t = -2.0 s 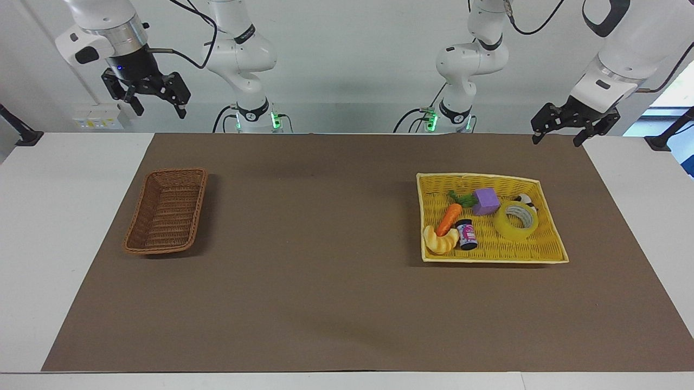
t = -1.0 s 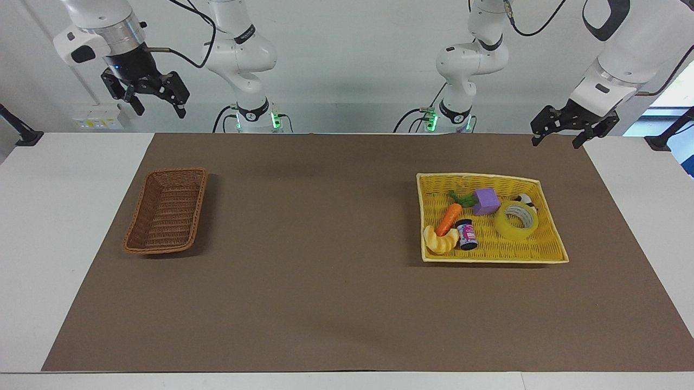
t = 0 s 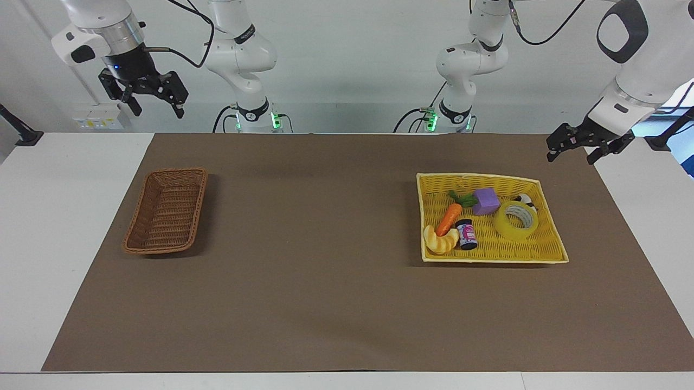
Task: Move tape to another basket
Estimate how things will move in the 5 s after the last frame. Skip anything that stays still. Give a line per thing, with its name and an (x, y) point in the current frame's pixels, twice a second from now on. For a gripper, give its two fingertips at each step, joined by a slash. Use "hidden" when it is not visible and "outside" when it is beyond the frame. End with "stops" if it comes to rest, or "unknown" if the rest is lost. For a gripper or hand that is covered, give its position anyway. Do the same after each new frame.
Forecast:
yellow tape roll: (516, 220) (516, 220) (516, 220) (516, 220) (516, 220) (513, 219) (524, 213) (540, 201) (527, 191) (461, 182) (395, 162)
robot's left gripper: (554, 159)/(591, 161) (551, 181)/(587, 188) (527, 209)/(559, 217) (521, 219)/(546, 226) (519, 222)/(537, 227) (522, 228)/(529, 229) (533, 221)/(540, 223) (554, 208)/(561, 209) (540, 196)/(548, 195) (469, 187)/(477, 186) (405, 170)/(412, 171)
robot's right gripper: (140, 112)/(180, 114) (140, 112)/(180, 114) (140, 112)/(180, 114) (140, 112)/(179, 114) (140, 112)/(179, 114) (139, 112)/(179, 114) (139, 112)/(179, 114) (153, 115)/(190, 114) (201, 129)/(236, 124) (262, 132)/(295, 129) (286, 142)/(315, 140)

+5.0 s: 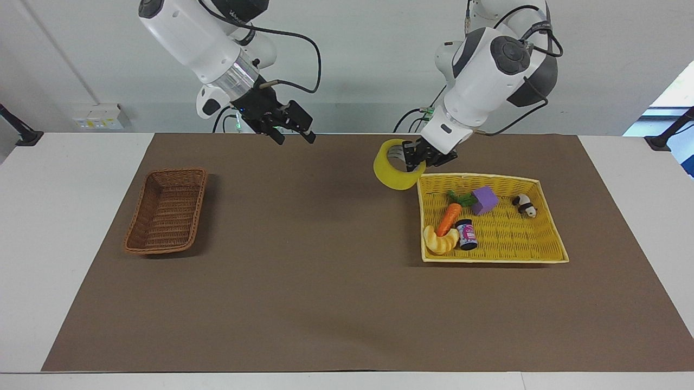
yellow tape roll: (399, 164) (357, 146) (328, 134) (313, 132) (307, 130) (304, 130) (300, 132) (296, 134) (242, 160) (174, 188) (169, 200)
robot's left gripper: (410, 172)/(418, 172) (364, 156)/(371, 158) (336, 145)/(342, 147) (319, 143)/(326, 146) (314, 141)/(321, 144) (312, 140)/(319, 143) (314, 138)/(334, 148) (360, 142)/(387, 154) (435, 163)/(463, 171) (503, 176)/(537, 180) (530, 149)/(569, 149)
robot's right gripper: (284, 141)/(312, 139) (297, 143)/(326, 139) (295, 143)/(323, 136) (288, 135)/(315, 127) (284, 133)/(309, 125) (298, 132)/(306, 129) (296, 134)/(301, 132) (296, 135)/(296, 135) (236, 161)/(236, 161) (171, 191)/(171, 191) (165, 203)/(165, 203)

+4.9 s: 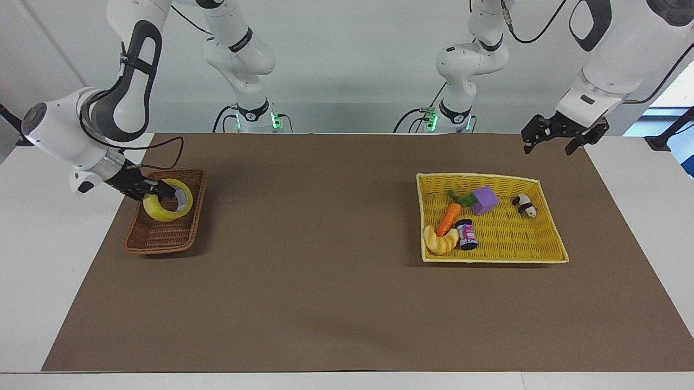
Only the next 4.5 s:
robot's left gripper: (529, 152)/(567, 153) (536, 141)/(576, 143) (536, 141)/(576, 143) (536, 141)/(576, 143) (535, 141)/(574, 143) (538, 139)/(578, 140) stops
robot's right gripper: (164, 202)/(164, 202) (171, 202)/(171, 202) (162, 204)/(175, 202) (145, 205)/(171, 201) (148, 202)/(178, 199) (165, 174)/(200, 177) (137, 122)/(175, 125) (138, 111)/(176, 114) (123, 112)/(162, 114) (128, 109)/(168, 112)

